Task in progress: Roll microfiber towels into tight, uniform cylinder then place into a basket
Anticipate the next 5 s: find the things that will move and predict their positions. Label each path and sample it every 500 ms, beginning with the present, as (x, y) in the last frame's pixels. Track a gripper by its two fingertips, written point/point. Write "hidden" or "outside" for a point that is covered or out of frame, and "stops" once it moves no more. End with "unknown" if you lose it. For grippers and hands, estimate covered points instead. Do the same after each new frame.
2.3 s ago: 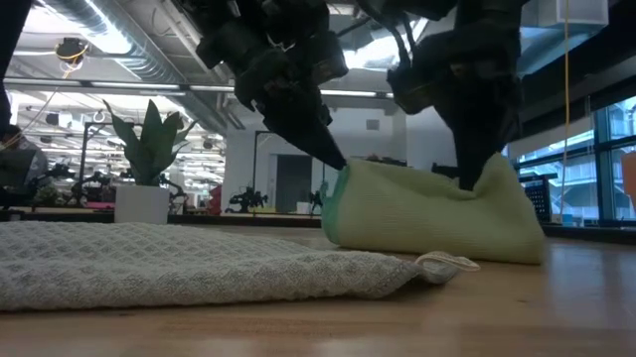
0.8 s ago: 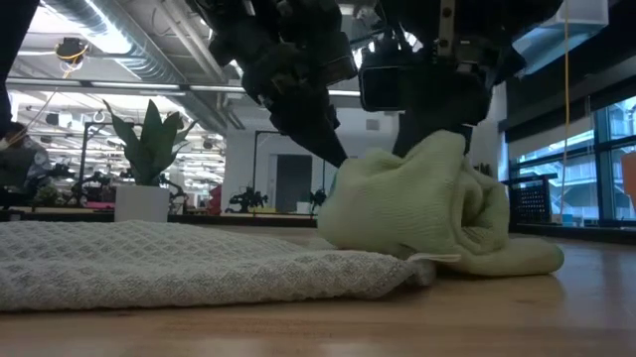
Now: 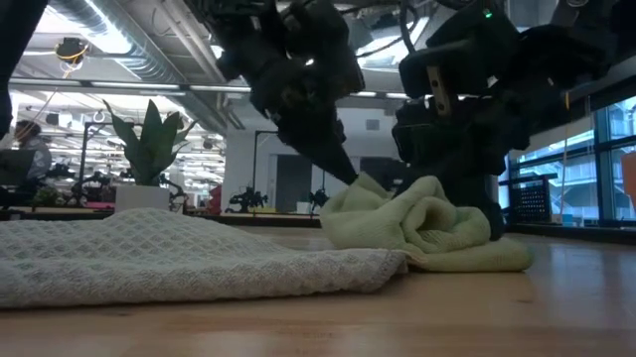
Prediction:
light green microfiber towel: (417, 230) (427, 228) (436, 232) (453, 228) (469, 218) (470, 210) (471, 217) (464, 223) (488, 227) (495, 230) (500, 233)
robot's left gripper: (355, 179)/(355, 179) (396, 162)/(396, 162) (406, 190)/(406, 190) (403, 213)/(403, 213) (405, 211)/(405, 211) (403, 212)/(403, 212) (401, 213)/(401, 213) (399, 212)/(399, 212) (420, 178)/(420, 178) (424, 178)/(424, 178) (417, 184)/(417, 184)
robot's right gripper: (393, 210)/(393, 211) (398, 218)/(399, 220) (406, 220)/(407, 222) (436, 202)/(437, 206) (458, 161)/(462, 193) (410, 60)/(409, 92) (397, 80)/(396, 115) (455, 153)/(459, 180) (504, 202)/(510, 220) (523, 228)/(530, 238) (551, 242)/(545, 251)

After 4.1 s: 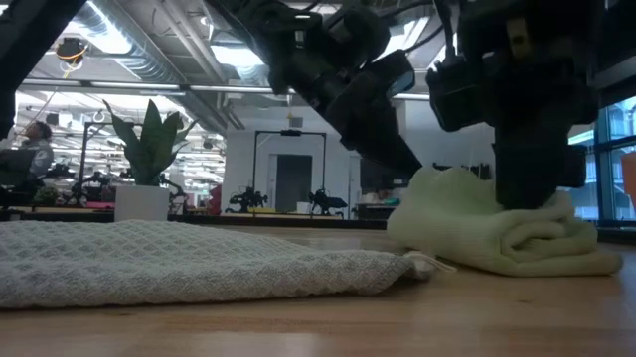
light green microfiber towel: (492, 227) (496, 230) (500, 234) (503, 235) (504, 234) (487, 232) (444, 226) (407, 222) (379, 220) stops
robot's left gripper: (423, 175)/(423, 175) (424, 178)/(424, 178) (417, 186)/(417, 186) (423, 207)/(423, 207) (424, 204)/(426, 204) (376, 157)/(377, 154) (311, 71)/(309, 64) (255, 62)/(249, 52) (261, 63)/(255, 55) stops
robot's right gripper: (504, 203)/(511, 221) (523, 228)/(530, 238) (561, 243)/(552, 252) (589, 243)/(571, 254) (600, 244)/(581, 255) (599, 245)/(580, 256) (536, 242)/(524, 250) (467, 231)/(449, 233) (455, 229)/(439, 231) stops

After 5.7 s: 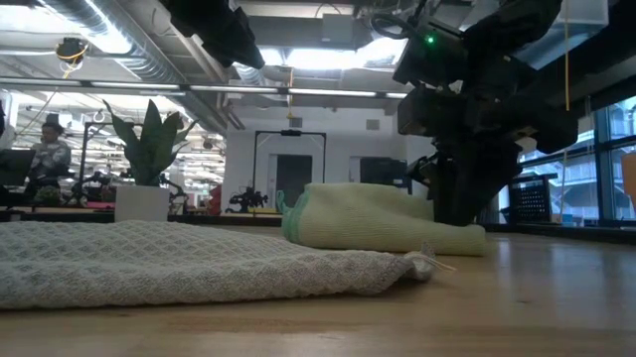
light green microfiber towel: (378, 220) (376, 220) (375, 221) (374, 222) (374, 223) (374, 225) (373, 226) (368, 222) (366, 222) stops
robot's left gripper: (261, 63)/(255, 55) (296, 130)/(293, 125) (321, 220)/(320, 220) (336, 200)/(337, 198) (329, 181)/(331, 182) (325, 209)/(323, 209) (309, 231)/(304, 232) (308, 231)/(303, 233) (309, 217)/(304, 217) (307, 152)/(301, 149) (307, 194)/(303, 196)
robot's right gripper: (454, 228)/(439, 231) (449, 226)/(435, 229) (449, 226)/(435, 229) (449, 226)/(435, 229) (449, 226)/(435, 229) (449, 226)/(435, 229) (443, 221)/(430, 225) (395, 199)/(388, 200) (396, 229)/(391, 229) stops

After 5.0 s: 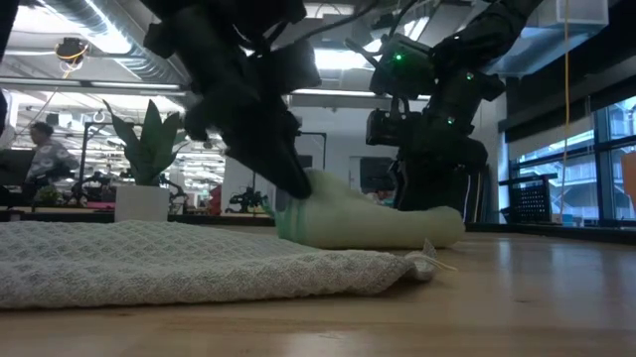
robot's left gripper: (307, 194)/(303, 196) (311, 169)/(307, 167) (316, 188)/(316, 190) (308, 232)/(305, 235) (310, 234)/(308, 237) (311, 234)/(308, 237) (312, 234)/(310, 236) (312, 233)/(310, 236) (313, 233)/(311, 235) (314, 233)/(312, 235) (312, 225)/(310, 227)
robot's right gripper: (396, 230)/(392, 230) (396, 230)/(392, 230) (396, 230)/(392, 230) (396, 229)/(393, 229) (382, 173)/(374, 177) (349, 197)/(336, 197) (324, 204)/(316, 201) (339, 162)/(326, 165) (341, 211)/(328, 210) (328, 209)/(319, 207) (328, 229)/(321, 226)

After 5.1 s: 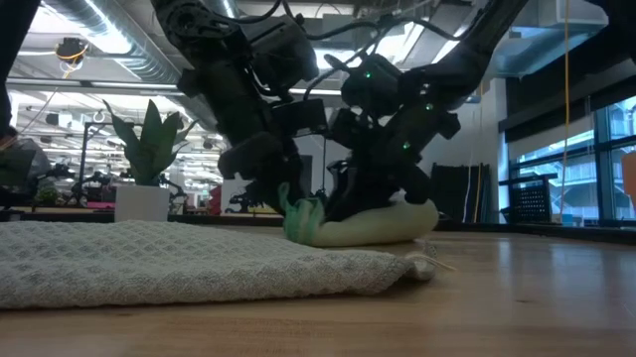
light green microfiber towel: (361, 222) (358, 221) (355, 221) (353, 220) (354, 219) (355, 218) (358, 219) (372, 219) stops
robot's left gripper: (310, 225)/(308, 227) (290, 201)/(288, 203) (296, 186)/(294, 187) (297, 202)/(298, 206) (292, 227)/(292, 232) (290, 229)/(290, 234) (295, 227)/(295, 232) (310, 219)/(312, 224) (314, 217)/(316, 221) stops
robot's right gripper: (325, 229)/(319, 226) (319, 226)/(315, 222) (319, 225)/(316, 222) (319, 225)/(316, 222) (321, 222)/(317, 219) (355, 194)/(349, 193) (372, 204)/(364, 202) (391, 166)/(382, 167) (407, 142)/(398, 144) (407, 139)/(398, 143) (400, 136)/(376, 145)

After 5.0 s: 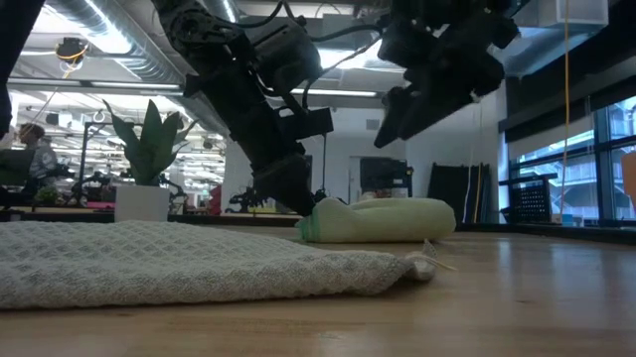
light green microfiber towel: (377, 220) (377, 220) (377, 220) (379, 220) (378, 220) (376, 219) (375, 219) (373, 219) (373, 217) (375, 215) (388, 206)
robot's left gripper: (316, 215)/(317, 219) (316, 215)/(317, 219) (316, 215)/(317, 219) (316, 215)/(318, 219) (316, 215)/(318, 219) (316, 215)/(318, 219) (316, 215)/(318, 219) (318, 213)/(317, 219) (323, 212)/(324, 217) (318, 161)/(319, 163) (282, 106)/(281, 104)
robot's right gripper: (400, 136)/(376, 145) (387, 185)/(360, 188) (382, 216)/(357, 210) (390, 243)/(361, 237) (391, 244)/(360, 238) (383, 240)/(362, 239) (374, 241)/(370, 240) (374, 241)/(370, 241) (374, 241)/(370, 240) (375, 240)/(372, 240) (395, 194)/(393, 195)

